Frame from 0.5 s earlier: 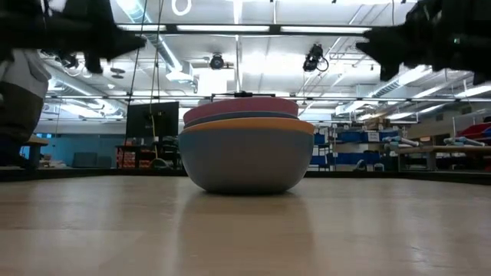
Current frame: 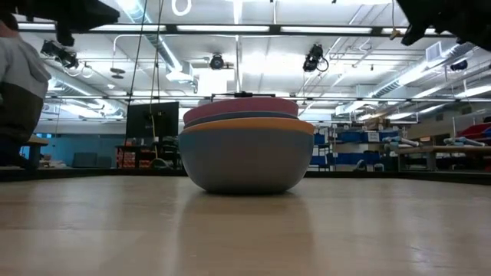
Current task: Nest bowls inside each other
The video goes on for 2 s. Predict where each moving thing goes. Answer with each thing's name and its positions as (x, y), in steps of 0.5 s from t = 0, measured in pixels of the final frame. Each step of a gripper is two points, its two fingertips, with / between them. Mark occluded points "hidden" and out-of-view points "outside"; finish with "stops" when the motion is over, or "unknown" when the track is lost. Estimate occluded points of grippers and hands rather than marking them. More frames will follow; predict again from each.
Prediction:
robot's left gripper: (120, 19)/(121, 15) (117, 36)/(119, 32) (130, 82)/(131, 80) stops
robot's right gripper: outside (397, 20)/(387, 30) (390, 64)/(381, 71) (388, 69)/(380, 78) (388, 69)/(380, 78)

